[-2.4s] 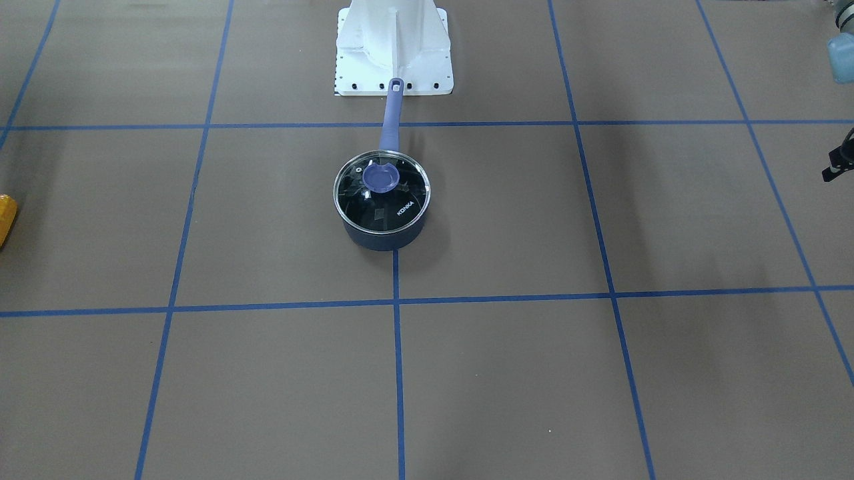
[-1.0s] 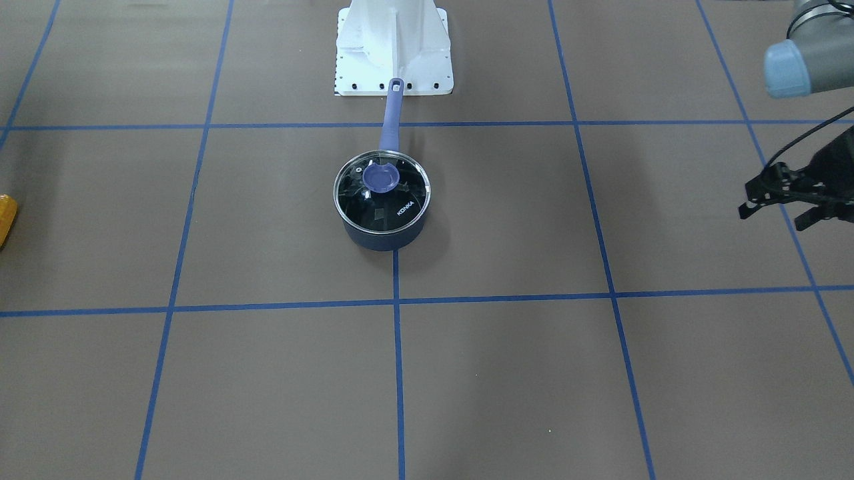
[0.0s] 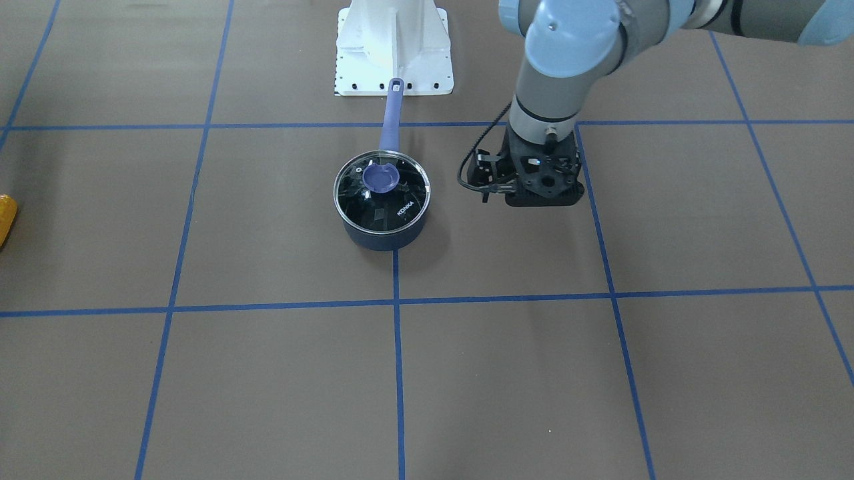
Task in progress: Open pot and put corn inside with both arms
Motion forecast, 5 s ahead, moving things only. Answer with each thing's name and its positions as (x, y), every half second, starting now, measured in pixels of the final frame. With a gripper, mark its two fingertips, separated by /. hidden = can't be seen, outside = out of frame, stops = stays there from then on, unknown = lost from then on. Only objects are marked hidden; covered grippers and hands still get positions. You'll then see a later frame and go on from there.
glass lid with blue knob: (382, 189) (382, 189) (381, 190) (379, 192) (376, 194) (375, 195) (378, 195) (425, 203) (471, 211) (509, 215) (526, 214)
robot's left gripper: (545, 199)/(490, 199) (462, 184)/(410, 183) (417, 178)/(367, 176) (401, 179)/(352, 177) (396, 182)/(352, 180) (391, 181)/(357, 179) (391, 181)/(357, 179) (408, 183)/(370, 181) (479, 194)/(440, 191) (542, 201)/(501, 197) (568, 198)/(527, 193)
robot's right gripper: outside outside outside outside outside outside outside outside outside (1, 207)/outside (9, 209)/outside

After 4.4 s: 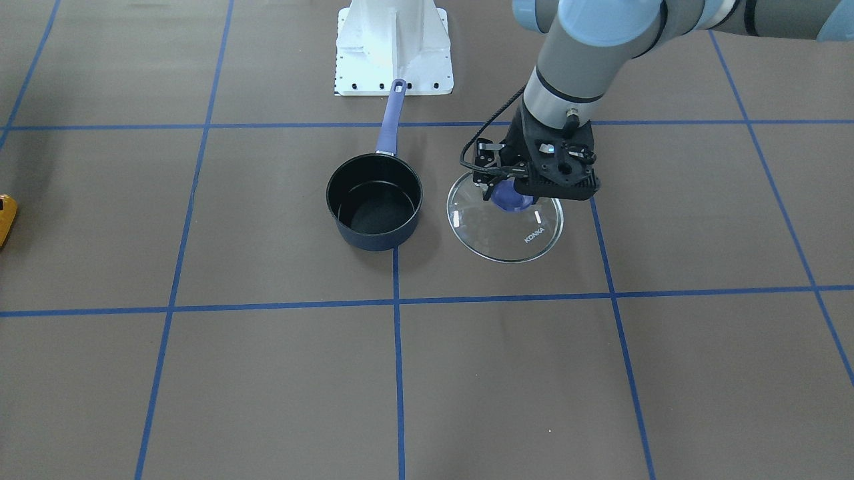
glass lid with blue knob: (504, 216) (521, 214) (538, 212) (552, 210) (556, 209) (590, 208) (620, 213) (643, 218) (646, 220) stops
yellow corn cob: (3, 221) (2, 227) (1, 232) (0, 238) (8, 249) (109, 249) (221, 208) (316, 173) (358, 161) (375, 165) (373, 181)
robot's left gripper: (526, 200)/(486, 196) (565, 199)/(524, 194) (570, 196)/(528, 192) (575, 195)/(533, 191) (581, 193)/(540, 188) (612, 195)/(571, 188) (648, 203)/(608, 196) (665, 211)/(630, 202) (668, 215)/(635, 206) stops
robot's right gripper: outside (6, 208)/outside (12, 211)/outside (7, 226)/outside (23, 240)/outside (117, 236)/(95, 243) (239, 203)/(219, 214) (334, 152)/(315, 163) (377, 137)/(359, 148) (387, 155)/(368, 166) (386, 166)/(366, 178)

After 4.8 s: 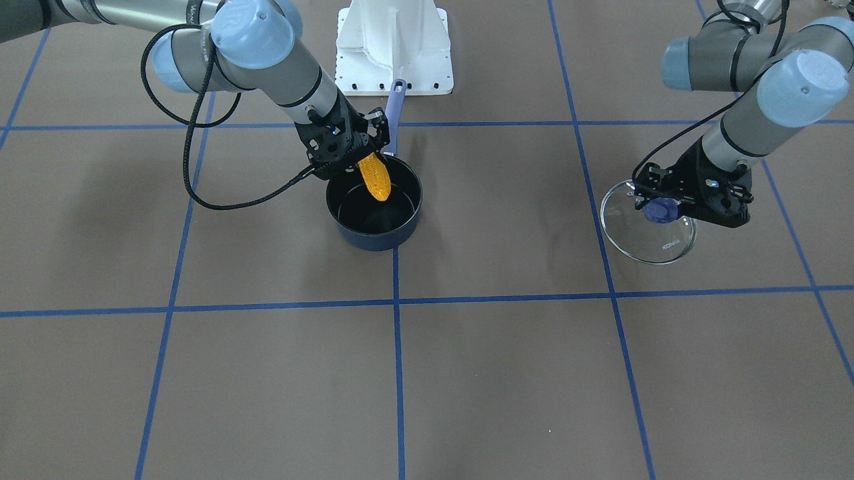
glass lid with blue knob: (649, 221) (652, 228) (656, 234) (653, 240) (649, 244) stops
yellow corn cob: (374, 175) (371, 188) (369, 202) stops
robot's left gripper: (671, 215)/(638, 206) (674, 216)/(641, 207) (679, 229)/(648, 220) (675, 237)/(644, 229) (671, 238)/(641, 230) (674, 239)/(637, 228) (698, 242)/(652, 229) (792, 244)/(741, 230) (844, 217)/(793, 207) outside/(808, 201) outside/(810, 200)
robot's right gripper: (384, 163)/(365, 174) (396, 162)/(357, 184) (392, 169)/(346, 194) (387, 174)/(341, 198) (383, 177)/(337, 201) (371, 184)/(324, 207) (344, 202)/(295, 223) (267, 245)/(213, 259) (203, 257)/(147, 270) (46, 272)/outside outside

